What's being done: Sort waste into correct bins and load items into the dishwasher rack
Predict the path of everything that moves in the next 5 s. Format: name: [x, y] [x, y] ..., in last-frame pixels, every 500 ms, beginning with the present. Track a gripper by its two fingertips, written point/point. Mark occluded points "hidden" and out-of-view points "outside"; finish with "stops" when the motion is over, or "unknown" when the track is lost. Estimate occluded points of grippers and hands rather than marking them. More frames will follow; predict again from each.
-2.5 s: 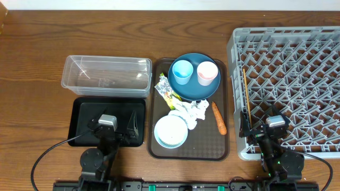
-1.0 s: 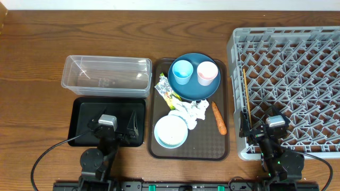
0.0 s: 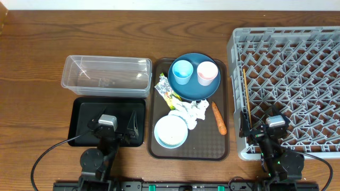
robot's left gripper: [109, 107]/[137, 113] [114, 105]/[141, 113] [115, 101]/[144, 115] [157, 97]/[176, 95] [171, 107]/[185, 108] [169, 104]/[184, 104] [171, 106]/[185, 106] [169, 111]/[183, 112] [178, 108]/[179, 108] [174, 103]/[190, 104] [175, 106]/[189, 107]

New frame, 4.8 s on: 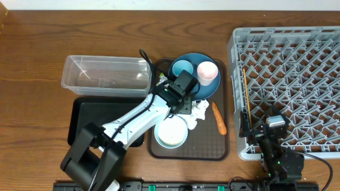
large crumpled white napkin: [183, 112] [183, 112] [183, 113] hidden hidden hidden hidden hidden hidden [92, 79] [92, 79]
robot's left gripper: [176, 104]/[190, 105] [175, 107]/[188, 108] [176, 109]/[187, 109] [182, 104]/[184, 104] [180, 93]/[181, 93] [135, 66]/[136, 66] [96, 65]/[97, 65] [84, 74]/[96, 66] [108, 71]/[124, 65] [175, 102]/[192, 105] [197, 110]/[214, 115]

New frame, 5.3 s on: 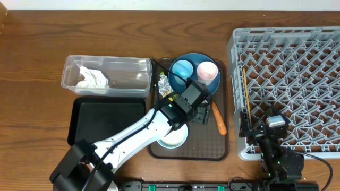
small crumpled white napkin: hidden hidden hidden hidden [168, 71] hidden [113, 79] hidden [113, 79] stops
robot's left gripper: [193, 106]/[211, 111] [190, 105]/[207, 109] [196, 110]/[200, 110] [196, 99]/[197, 99] [141, 71]/[142, 71] [118, 73]/[119, 72] [109, 74]/[121, 68] [133, 92]/[146, 88] [157, 102]/[171, 102] [169, 102]/[182, 104] [166, 99]/[180, 101]

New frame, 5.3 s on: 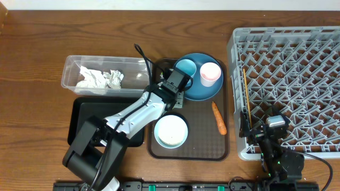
yellow and silver foil wrapper: [168, 91] [168, 91] [168, 91] [169, 91] [157, 72] [139, 64] [127, 73] stops
robot's left gripper: [166, 94]/[181, 96] [164, 94]/[179, 96] [160, 97]/[178, 99] [165, 102]/[166, 102] [164, 91]/[165, 91] [130, 75]/[132, 75] [119, 75]/[120, 74] [125, 82]/[127, 81] [156, 116]/[160, 116] [179, 125]/[185, 126] [178, 122]/[192, 125]

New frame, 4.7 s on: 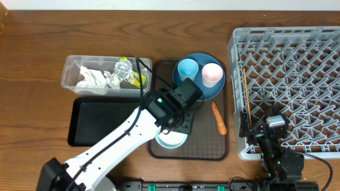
robot's left gripper: [177, 122]/[192, 126] [180, 124]/[194, 127] [189, 129]/[203, 132] [187, 134]/[199, 136] [186, 135]/[196, 137] [187, 134]/[196, 135] [184, 134]/[192, 135] [185, 134]/[191, 135] [185, 135]/[189, 136] [185, 137]/[186, 137] [184, 138]/[184, 138]

